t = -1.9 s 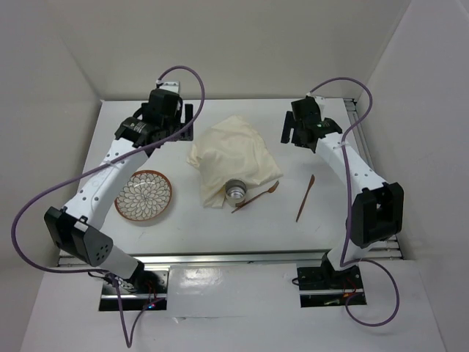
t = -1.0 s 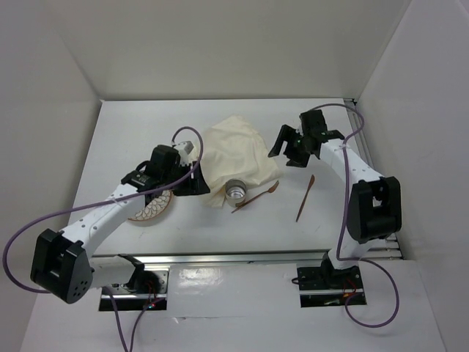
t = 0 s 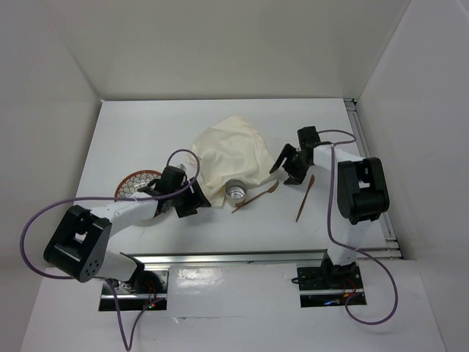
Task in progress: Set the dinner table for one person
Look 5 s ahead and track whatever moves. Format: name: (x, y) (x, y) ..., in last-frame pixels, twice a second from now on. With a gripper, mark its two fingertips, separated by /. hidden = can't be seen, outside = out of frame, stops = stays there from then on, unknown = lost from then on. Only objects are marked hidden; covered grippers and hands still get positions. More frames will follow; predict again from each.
cream cloth placemat: (232, 158) (232, 158) (226, 133) (234, 147) (240, 154) (244, 157) (246, 155) (247, 152) (246, 135) (236, 116) (238, 130)
robot's left gripper: (196, 212)/(210, 204) (204, 200)/(204, 199) (194, 138)/(194, 138) (170, 145)/(190, 144) (177, 156)/(177, 156) (185, 205)/(194, 199) (188, 198)/(196, 192) (193, 187)/(193, 187) (188, 104)/(188, 104) (163, 85)/(163, 85) (158, 86)/(158, 86)
robot's right gripper: (271, 172)/(284, 182) (274, 173)/(277, 175) (270, 114)/(270, 114) (294, 135)/(294, 135) (300, 166)/(300, 166) (300, 166)/(300, 166) (300, 166)/(300, 166) (301, 167)/(301, 167) (299, 122)/(299, 122) (304, 83)/(304, 83) (318, 77)/(318, 77)

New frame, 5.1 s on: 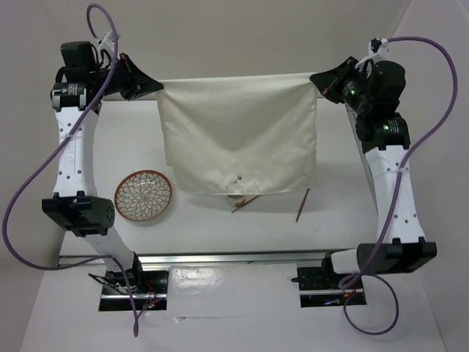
cream cloth placemat: (239, 135) (232, 99) (232, 132) (234, 149) stops
robot's left gripper: (161, 86)/(161, 86) (165, 69)/(165, 69) (164, 151)/(173, 139) (154, 129)/(155, 129) (171, 132)/(181, 127) (169, 128)/(179, 124) (173, 126)/(180, 122) (178, 125)/(178, 125) (175, 119)/(175, 119) (177, 117)/(177, 117) (177, 113)/(177, 113)
robot's right gripper: (314, 76)/(314, 76) (301, 65)/(301, 65) (290, 144)/(299, 151) (300, 146)/(315, 155) (296, 132)/(302, 136) (292, 125)/(300, 131) (285, 112)/(292, 116) (275, 117)/(282, 121) (275, 116)/(282, 120) (276, 116)/(278, 117) (278, 121)/(278, 121)

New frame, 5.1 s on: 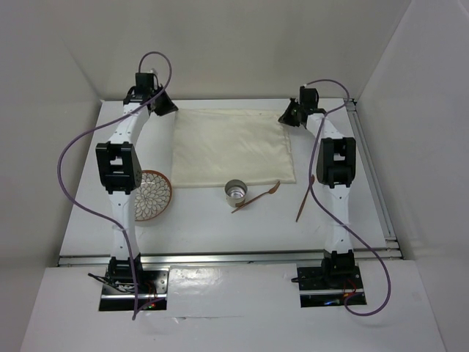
cream cloth placemat: (232, 148) (228, 145) (227, 144) (227, 144) (227, 144) (227, 144) (227, 143) (227, 135) (228, 139) stops
robot's left gripper: (176, 109)/(176, 109) (176, 99)/(176, 99) (178, 97)/(178, 97) (178, 97)/(178, 97) (178, 98)/(178, 98) (178, 100)/(178, 100) (178, 104)/(178, 104) (178, 82)/(178, 82) (173, 113)/(188, 104) (173, 121)/(173, 121) (192, 158)/(192, 158)
robot's right gripper: (279, 120)/(279, 120) (284, 96)/(284, 96) (273, 109)/(283, 114) (271, 113)/(280, 117) (269, 116)/(277, 121) (273, 121)/(273, 121) (277, 113)/(277, 113) (280, 98)/(280, 98) (272, 108)/(289, 115) (281, 125)/(298, 134) (277, 161)/(292, 167)

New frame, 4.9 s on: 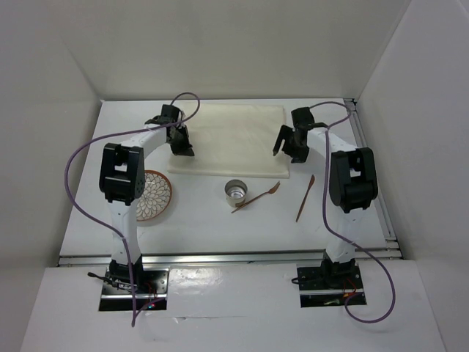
cream cloth placemat: (229, 140) (232, 151) (235, 160) (237, 163) (237, 163) (237, 163) (237, 163) (238, 167) stops
metal cup: (235, 192) (235, 192) (236, 195) (237, 196) (237, 197) (237, 197) (238, 188) (269, 149) (276, 129) stops
copper fork: (256, 197) (256, 201) (256, 207) (256, 209) (256, 209) (256, 209) (257, 212) stops
robot's left gripper: (192, 155)/(192, 155) (191, 169)/(191, 169) (189, 181)/(189, 181) (184, 186)/(184, 186) (185, 176)/(185, 176) (192, 171)/(192, 171) (205, 166)/(205, 166) (211, 189)/(211, 189) (213, 193)/(213, 193) (207, 188)/(207, 188) (176, 160)/(187, 157)
robot's right gripper: (275, 154)/(292, 161) (287, 176)/(288, 176) (292, 190)/(292, 190) (293, 189)/(300, 192) (259, 159)/(280, 164) (239, 186)/(255, 185) (245, 192)/(245, 192) (286, 143)/(286, 143) (287, 129)/(287, 129) (286, 134)/(286, 134) (277, 120)/(297, 129)

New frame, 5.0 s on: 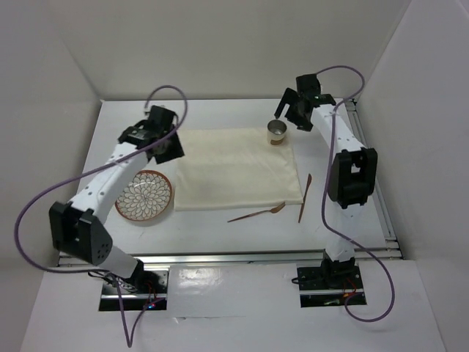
patterned plate with brown rim: (143, 195) (143, 195) (145, 193) (153, 182) (167, 171) (214, 157) (228, 159) (237, 161) stops
robot's left gripper: (169, 159)/(180, 155) (132, 222)/(147, 204) (138, 230)/(148, 212) (143, 201)/(143, 201) (140, 180)/(140, 180) (206, 166)/(206, 166) (218, 168)/(218, 168) (208, 163)/(227, 156) (244, 202)/(252, 208) (243, 212)/(256, 222) (252, 215)/(255, 217)
robot's right gripper: (278, 117)/(298, 127) (284, 130)/(306, 140) (284, 140)/(306, 149) (287, 149)/(309, 157) (289, 149)/(311, 158) (291, 153)/(314, 162) (307, 154)/(331, 164) (309, 155)/(333, 165) (315, 161)/(340, 172) (315, 179)/(337, 193) (316, 179)/(338, 193)

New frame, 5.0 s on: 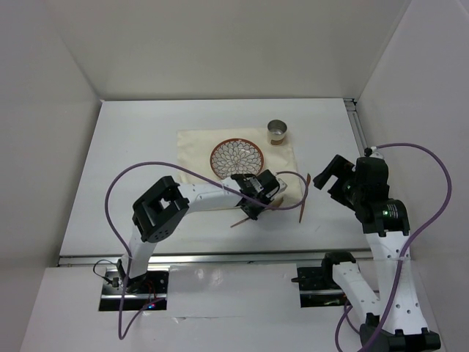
copper fork: (257, 213) (259, 221) (216, 180) (196, 161) (198, 164) stops
copper knife: (304, 198) (304, 198) (304, 198) (304, 198) (304, 198) (304, 198) (304, 198) (304, 198) (304, 198) (312, 200) (314, 200)
robot's left gripper: (253, 215)/(255, 217) (255, 224)/(255, 224) (215, 171)/(215, 171) (198, 164)/(198, 164) (199, 168)/(199, 168) (195, 167)/(203, 165) (182, 157)/(201, 154) (178, 145)/(197, 142) (178, 151)/(197, 147) stops
robot's right gripper: (316, 179)/(338, 193) (316, 177)/(339, 192) (320, 172)/(343, 187) (321, 171)/(344, 185) (315, 173)/(339, 185) (302, 186)/(325, 199) (301, 194)/(316, 205) (306, 192)/(313, 197) (307, 190)/(315, 196) (315, 190)/(324, 196) (307, 194)/(322, 201)

